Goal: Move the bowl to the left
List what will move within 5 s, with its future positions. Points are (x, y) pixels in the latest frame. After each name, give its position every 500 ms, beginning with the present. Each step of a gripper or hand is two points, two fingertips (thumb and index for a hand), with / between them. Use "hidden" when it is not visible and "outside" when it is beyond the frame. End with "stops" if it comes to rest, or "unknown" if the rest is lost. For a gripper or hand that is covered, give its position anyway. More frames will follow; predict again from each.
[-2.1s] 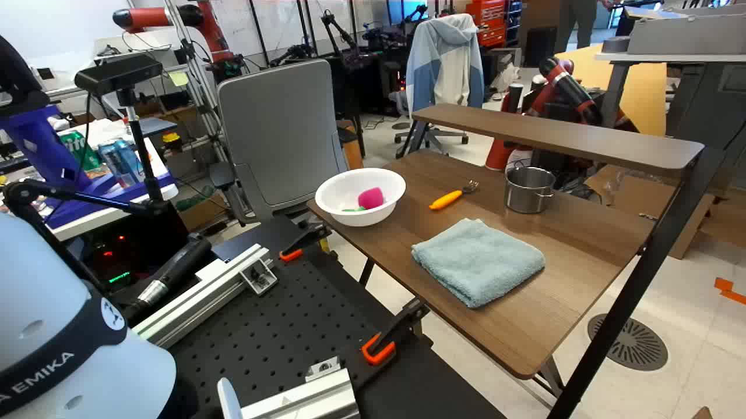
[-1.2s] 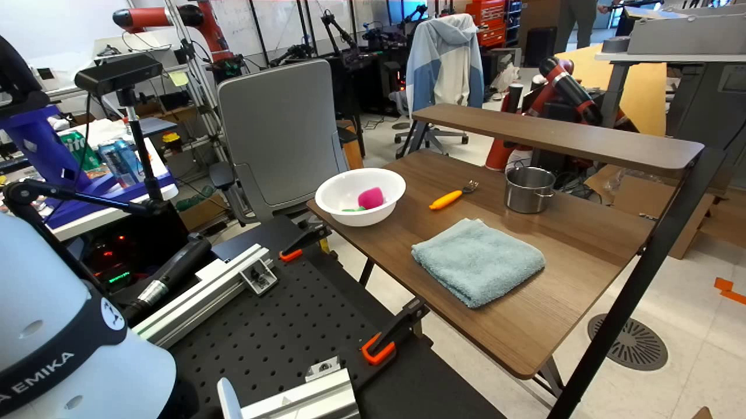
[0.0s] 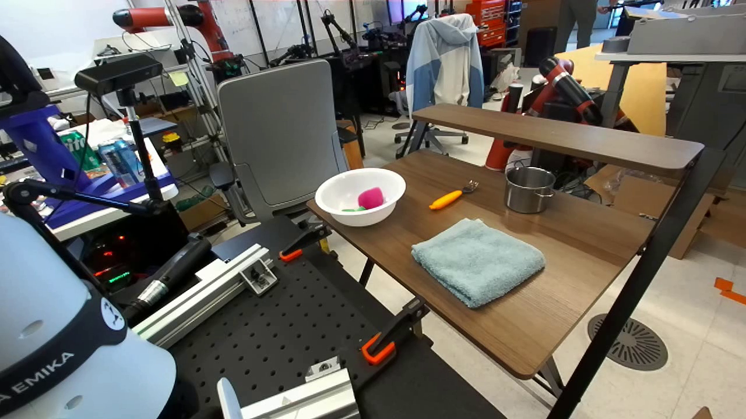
small steel pot: (529, 189) (529, 189) (529, 189) (529, 189) (527, 193) (519, 208) stops
human hand: outside outside outside outside (507, 201)/(519, 170) (516, 207)/(521, 190) outside outside outside outside outside

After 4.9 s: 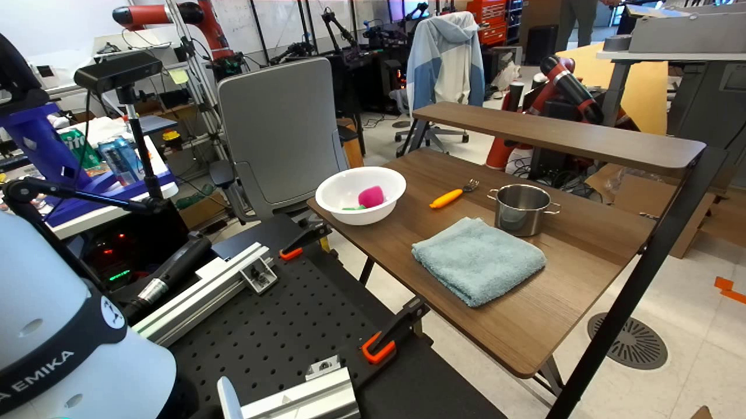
gripper: outside outside outside (519, 29)/(454, 48) (555, 82)/(489, 89) (605, 100)/(532, 106) (602, 97)/(531, 104) (584, 139)/(522, 146) (605, 203)/(551, 214) (624, 209)/(578, 224) (624, 215)/(584, 231)

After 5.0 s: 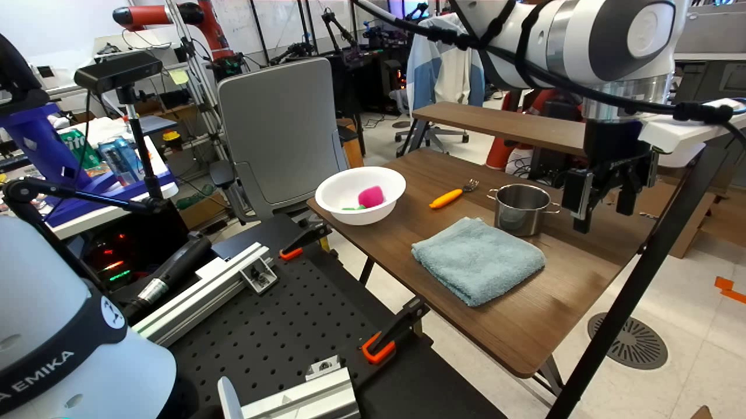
small steel pot: (522, 210) (521, 210) (513, 204) (505, 199) (488, 191) (471, 183) (454, 177) (441, 175) (428, 173) (417, 171) (417, 171)
orange-handled fork: (452, 196) (452, 196) (452, 196) (452, 196) (447, 196) (442, 196) (438, 196) stops
gripper: (624, 215)/(584, 231) (599, 220)/(566, 236) (573, 213)/(545, 230) (552, 204)/(526, 220) (527, 201)/(503, 217) (506, 192)/(485, 208) (486, 185)/(467, 201) (456, 176)/(438, 193) (437, 166)/(418, 182) (440, 160)/(420, 176) (446, 136)/(425, 154)

